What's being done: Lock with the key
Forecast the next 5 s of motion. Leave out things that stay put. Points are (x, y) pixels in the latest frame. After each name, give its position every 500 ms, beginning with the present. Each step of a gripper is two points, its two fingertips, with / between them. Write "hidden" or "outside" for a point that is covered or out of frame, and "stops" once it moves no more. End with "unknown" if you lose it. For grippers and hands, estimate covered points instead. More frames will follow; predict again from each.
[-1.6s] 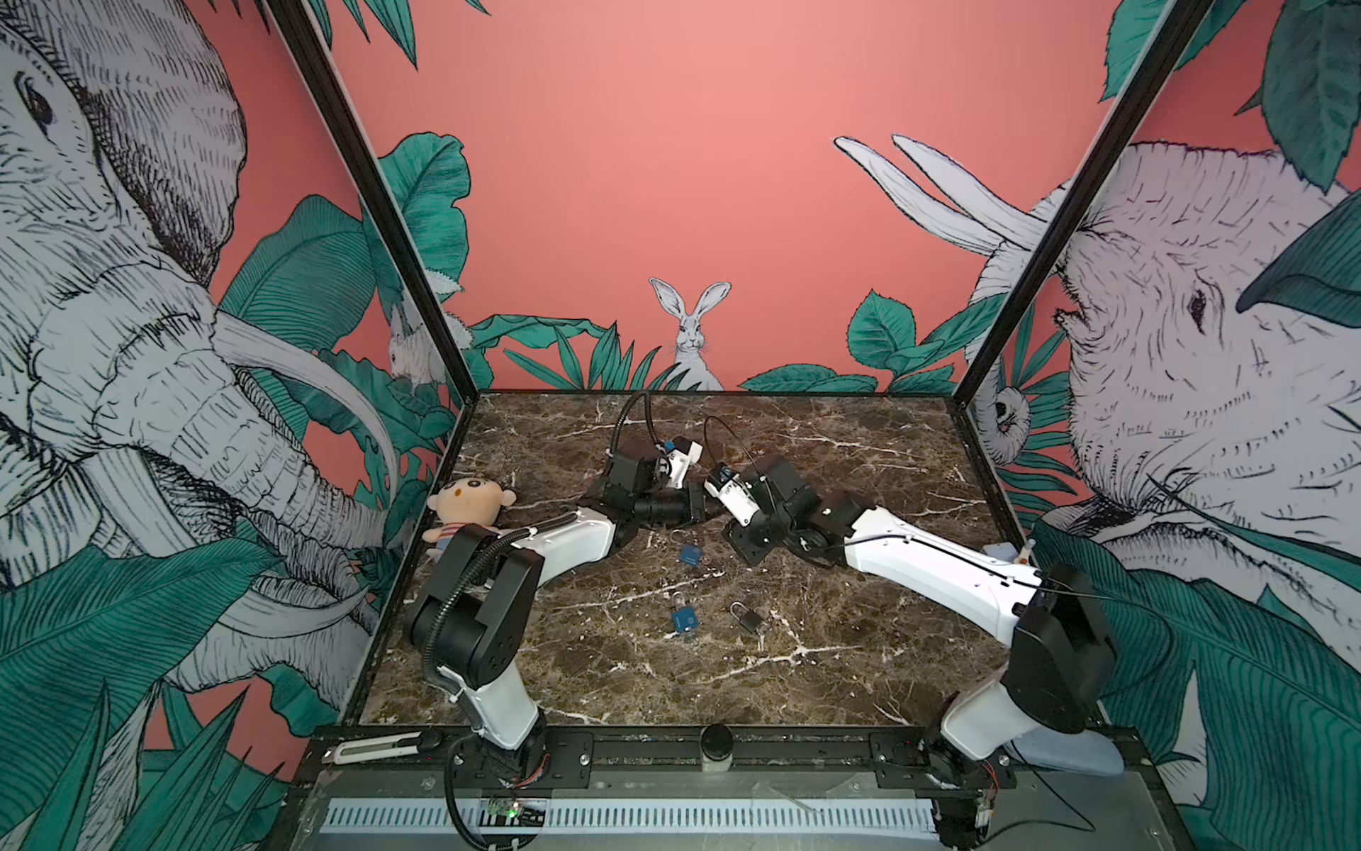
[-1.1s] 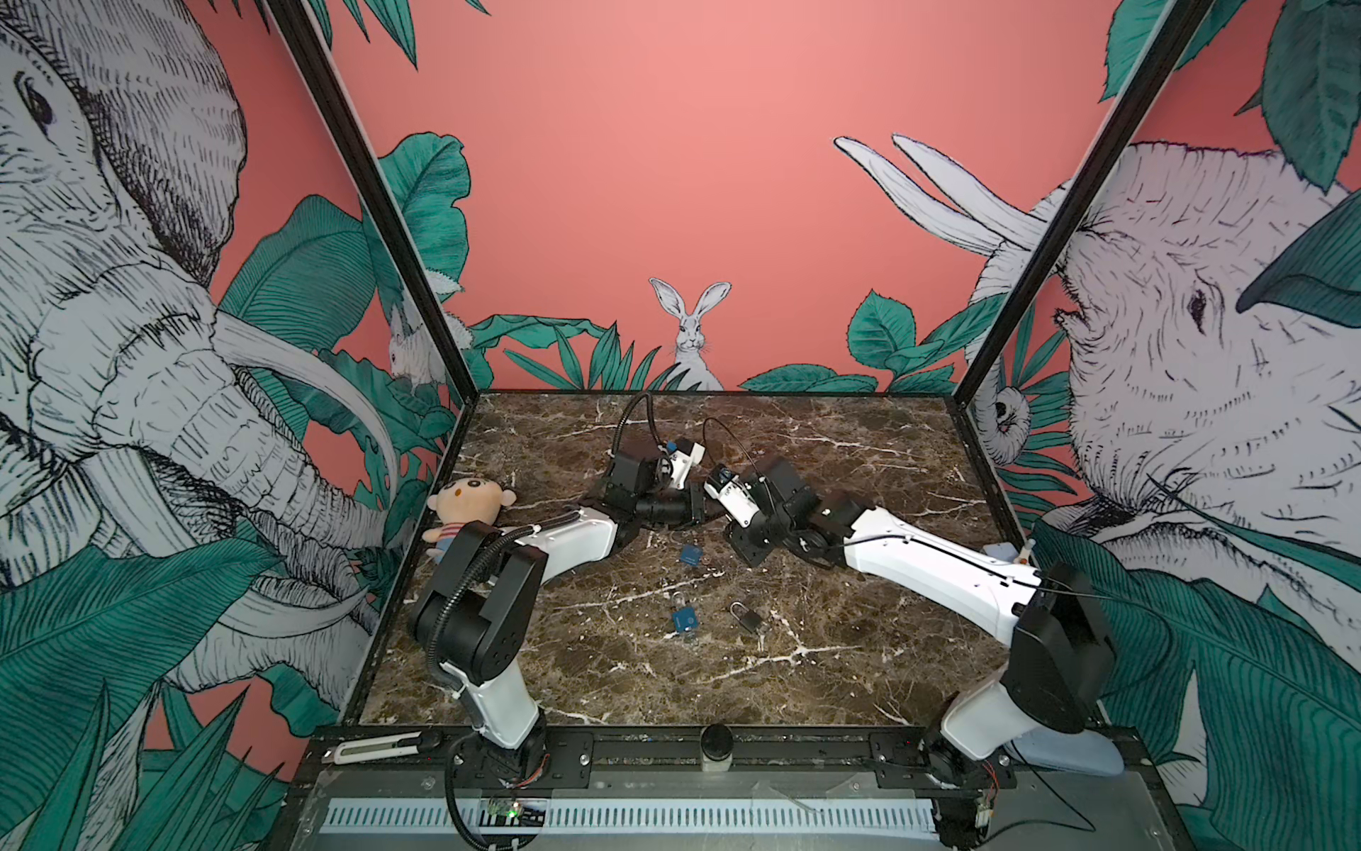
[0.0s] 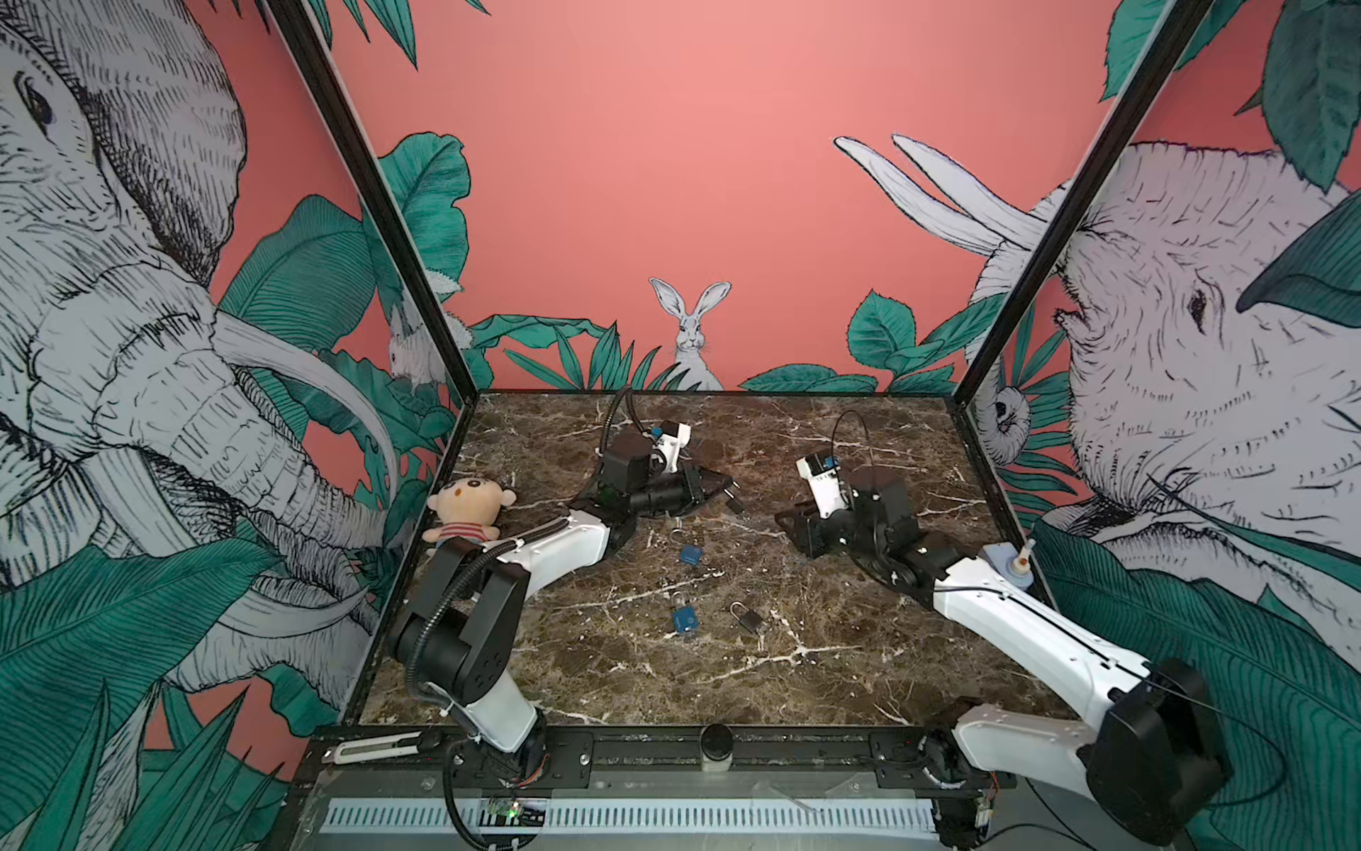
robot's right gripper: (775, 518)/(793, 509) (756, 513)/(768, 504) (744, 508)/(752, 500) (744, 506)/(747, 503) (745, 509)/(748, 506) (749, 538)/(751, 536) (743, 539)/(745, 536) stops

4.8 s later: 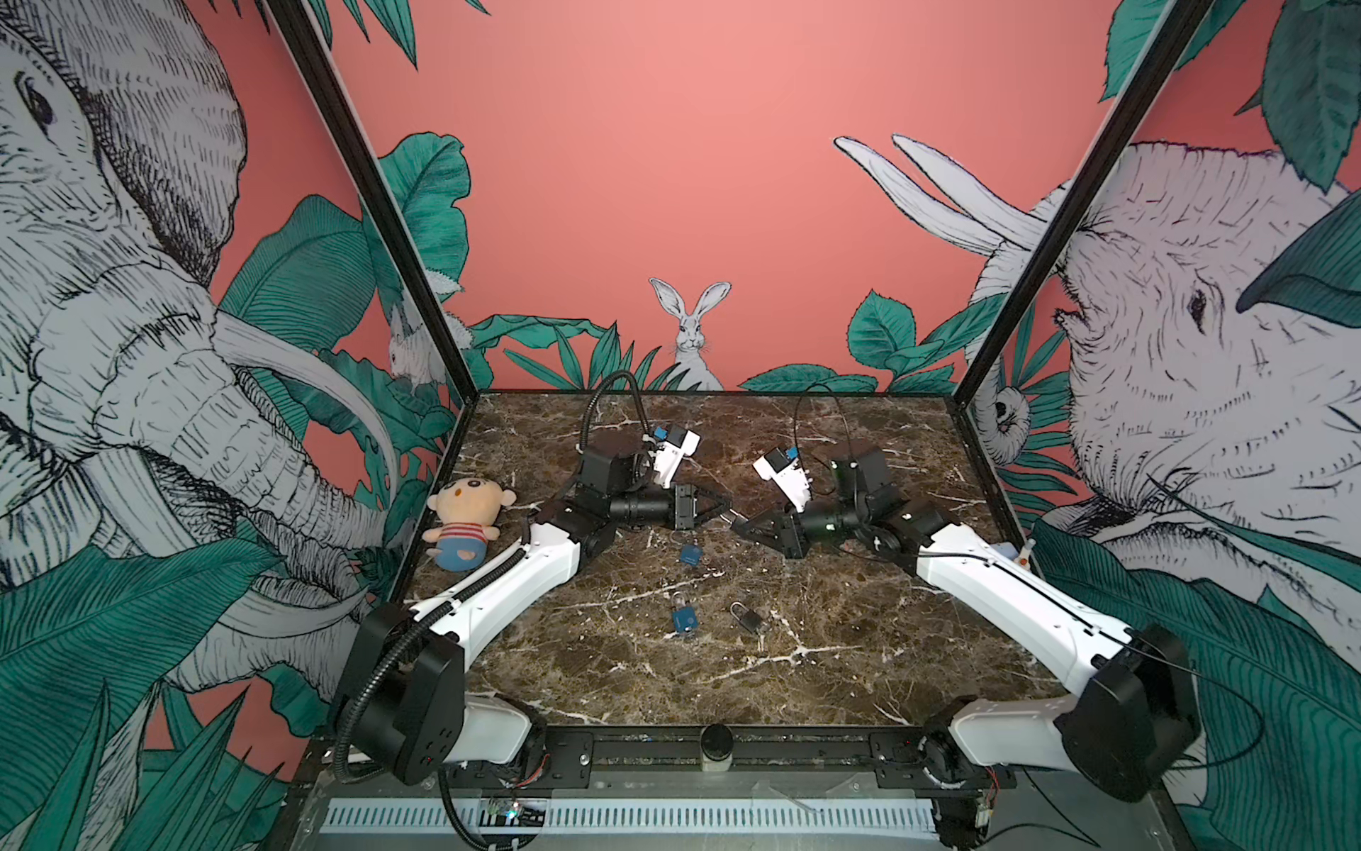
robot's right gripper: (740, 531)/(742, 529) (739, 529)/(741, 527) (737, 527)/(739, 525) (736, 524)/(738, 522) (734, 518)/(735, 517) (736, 508)/(737, 509) (733, 511)/(734, 511) (732, 512)/(732, 513) (731, 513)/(731, 513) (729, 513)/(729, 513) (746, 501)/(749, 498)

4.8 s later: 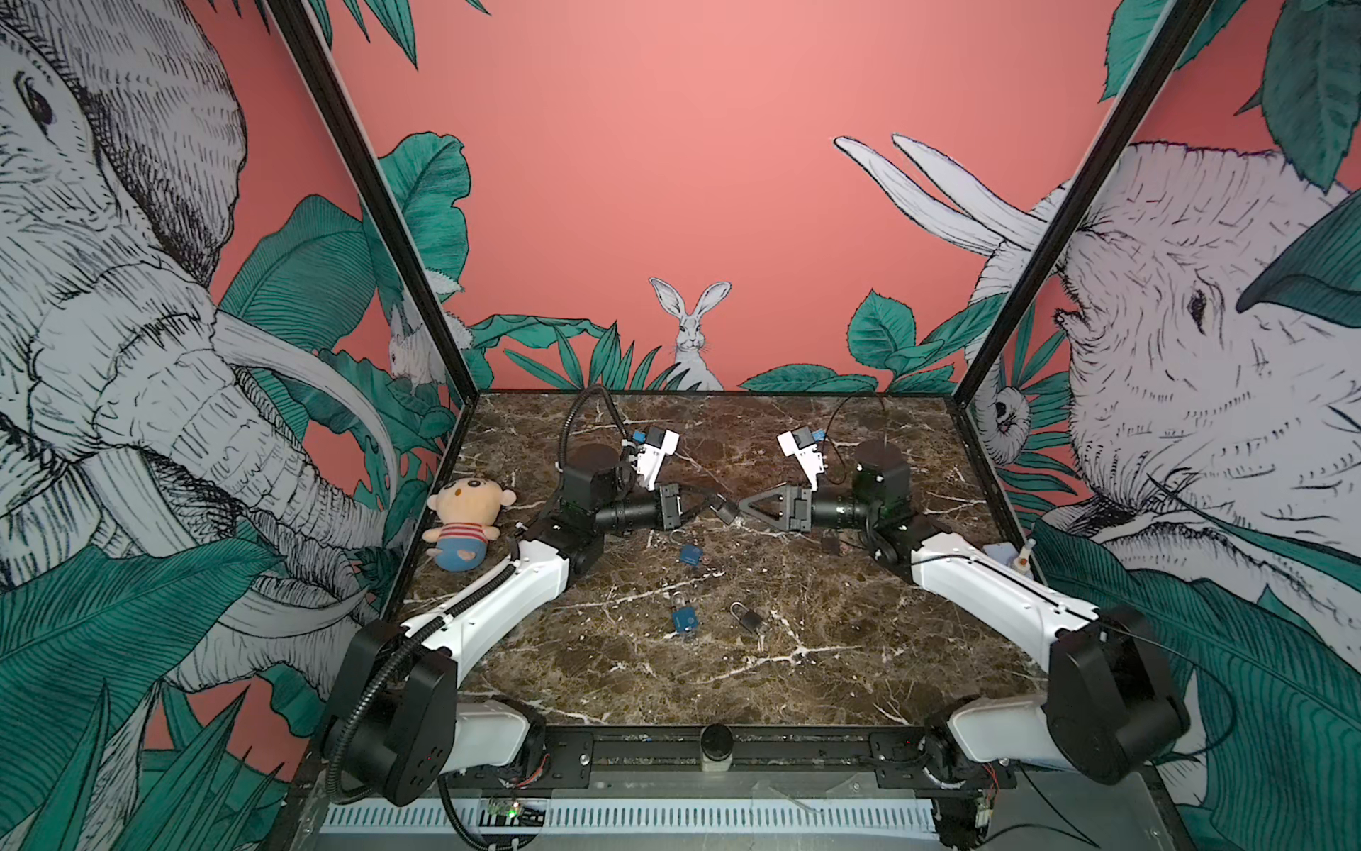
black padlock: (725, 506) (725, 503) (727, 497) (729, 496) (736, 493) (756, 503) (776, 513) (780, 513) stops
small silver key: (740, 508) (742, 507) (740, 506) (742, 506) (756, 505) (794, 498) (832, 491) (838, 491) (826, 495) hidden hidden
robot's left gripper: (714, 497)/(715, 497) (714, 494)/(714, 494) (716, 480)/(717, 480) (715, 479)/(715, 479) (719, 472)/(719, 472) (712, 449)/(712, 449) (769, 488)/(769, 488) (780, 502)/(780, 502) (783, 507)/(783, 507) (773, 505)/(781, 504) (731, 478)/(738, 476)
robot's right gripper: (740, 505)/(744, 502) (743, 504)/(747, 501) (738, 514)/(739, 513) (739, 513)/(739, 513) (752, 516)/(753, 515) (784, 521)/(784, 521) (832, 504)/(833, 504) (839, 504)/(839, 504) (829, 508)/(830, 509) (815, 508)/(816, 508) (807, 511)/(808, 511)

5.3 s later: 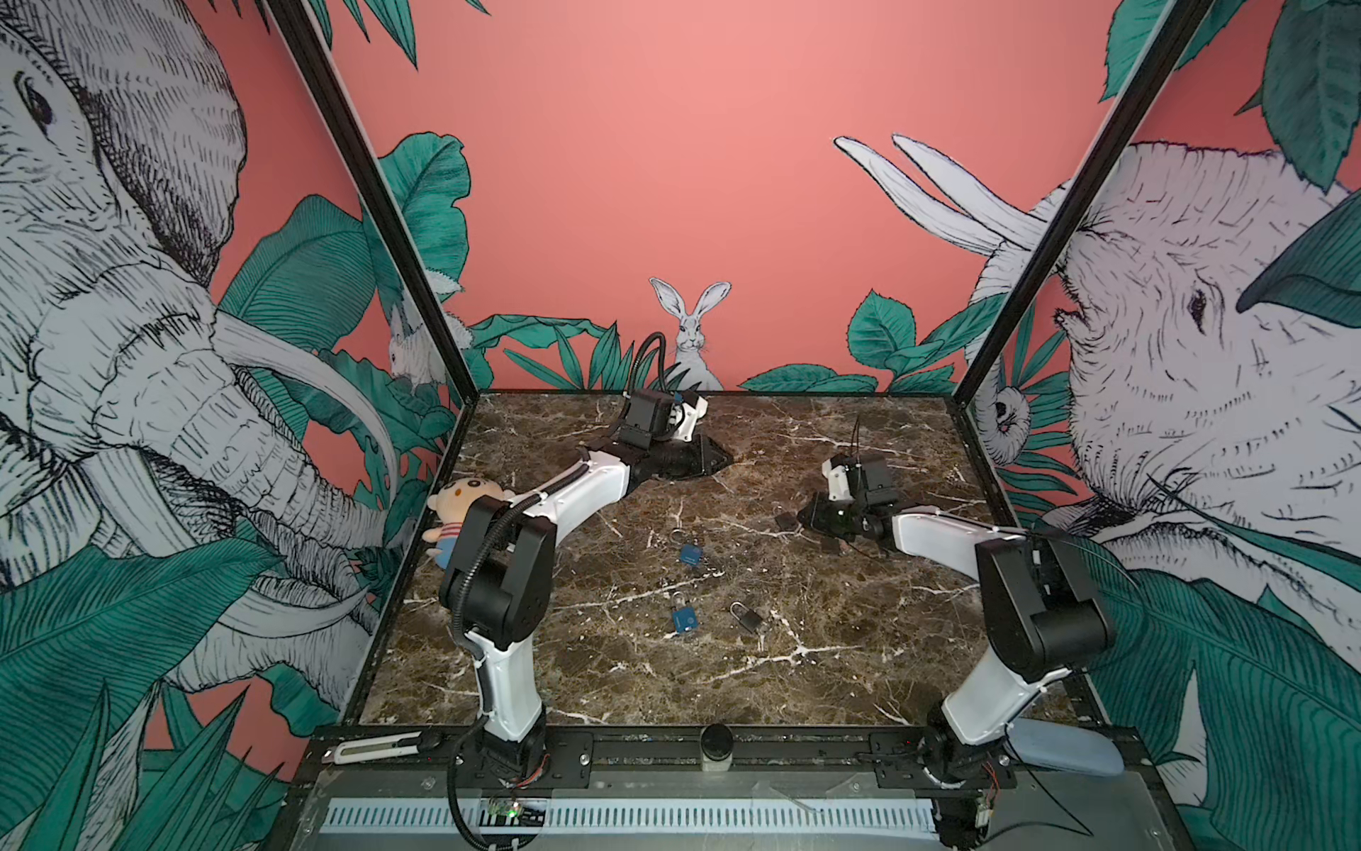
robot's left gripper: (724, 460)/(731, 459) (722, 463)/(728, 460) (719, 469)/(725, 466) (714, 470)/(720, 468) (678, 496)/(686, 495) (647, 525)/(657, 523) (648, 533)/(658, 531) (646, 538)/(657, 537) (647, 540)/(657, 538) (647, 539)/(658, 538) (664, 528)/(671, 528)
robot's right gripper: (799, 516)/(800, 517) (797, 523)/(799, 524) (793, 518)/(800, 521) (800, 503)/(810, 506) (785, 564)/(798, 560) (761, 608)/(776, 596) (742, 620)/(761, 600) (745, 621)/(760, 605) (745, 629)/(761, 610) (747, 624)/(756, 613) (740, 600)/(750, 589)

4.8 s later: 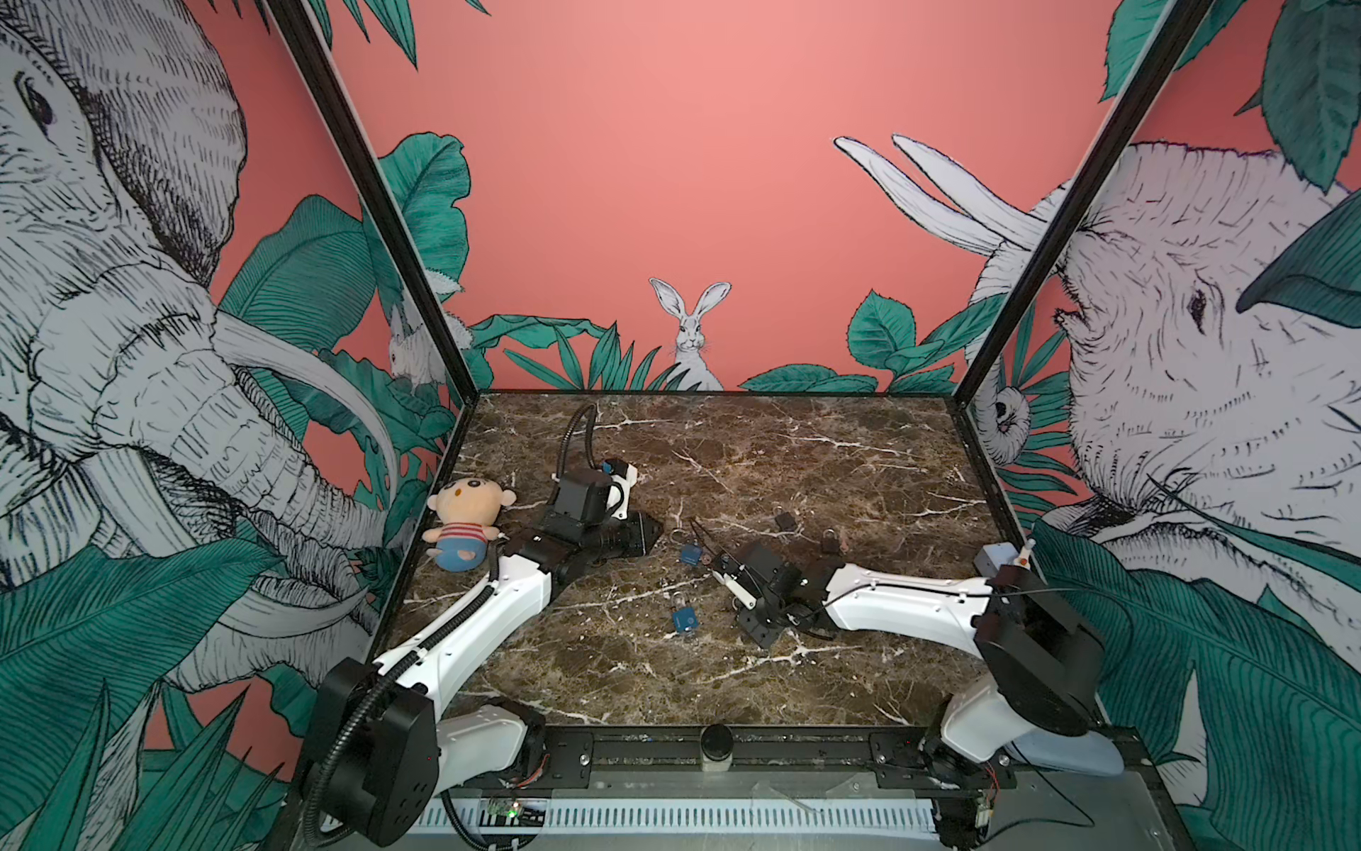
black padlock: (746, 617) (739, 561) (736, 551) (736, 551) (736, 551) (738, 549) (740, 547) (745, 531) (745, 518) (744, 508) (743, 506)
robot's left gripper: (655, 529)/(663, 528) (701, 538)/(708, 539) (719, 529)/(727, 529) (725, 534)/(731, 534) (728, 536)/(733, 536) (730, 536)/(733, 536) (735, 533)/(736, 533) (740, 514)/(740, 514) (741, 503)/(741, 502) stops
robot's right gripper: (748, 619)/(757, 608) (736, 567)/(746, 557) (735, 563)/(745, 553) (735, 562)/(745, 553) (734, 562)/(744, 552) (733, 561)/(743, 551) (731, 558)/(749, 543) (755, 540)/(773, 530) (754, 532)/(768, 522) (753, 515)/(764, 507) (747, 510)/(755, 503)

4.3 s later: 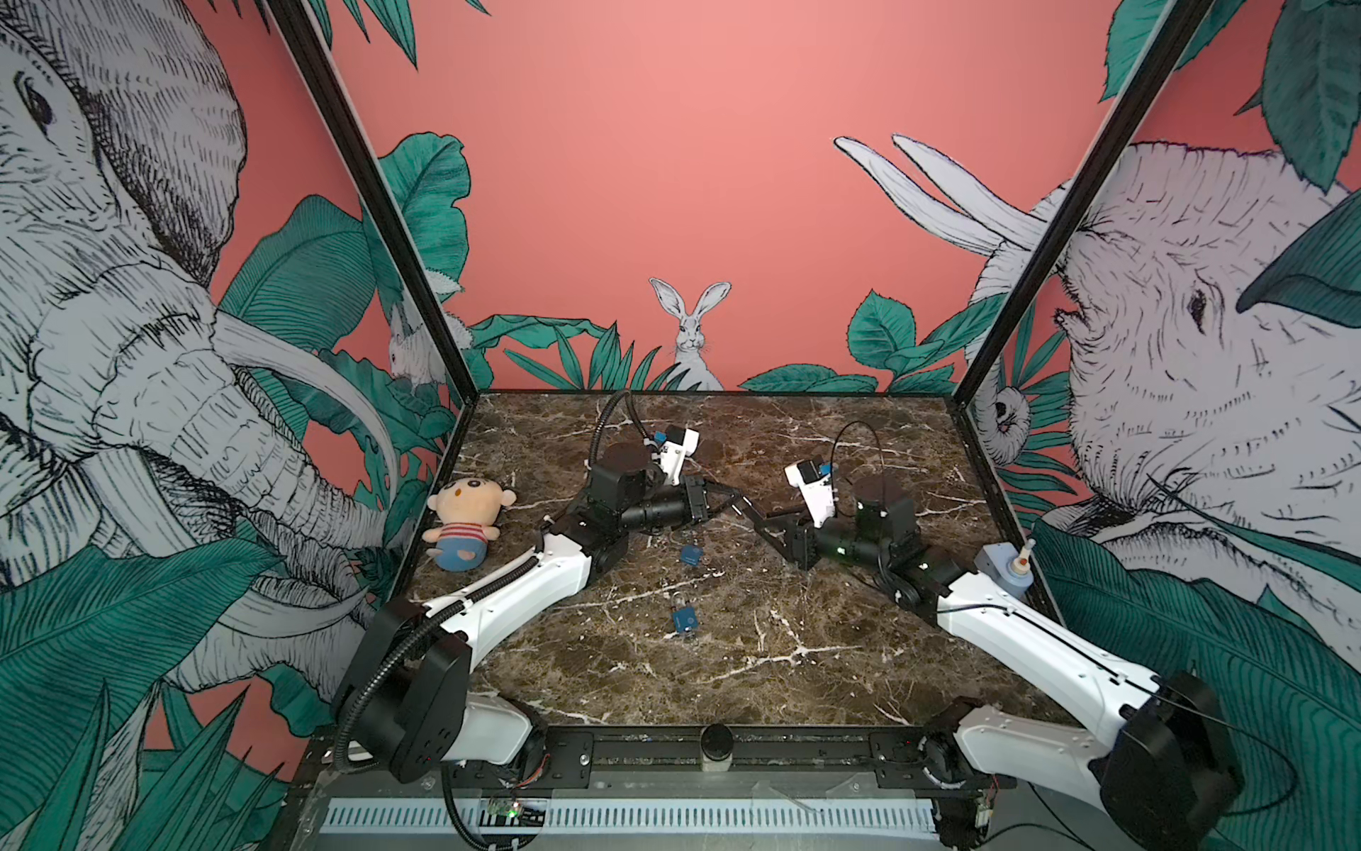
robot's left gripper: (741, 494)/(741, 494) (740, 493)/(741, 493) (740, 492)/(740, 491) (739, 490)/(739, 490) (716, 478)/(727, 475) (690, 486)/(702, 486) (695, 495)/(706, 496) (709, 493)/(719, 494) (713, 493)/(721, 493) (710, 489)/(718, 489) (711, 482)/(717, 483)
robot's right gripper: (756, 526)/(767, 517) (751, 510)/(760, 503) (745, 511)/(752, 505) (744, 512)/(747, 509) (749, 501)/(753, 499) (752, 515)/(755, 514) (742, 519)/(743, 518) (729, 508)/(729, 507) stops

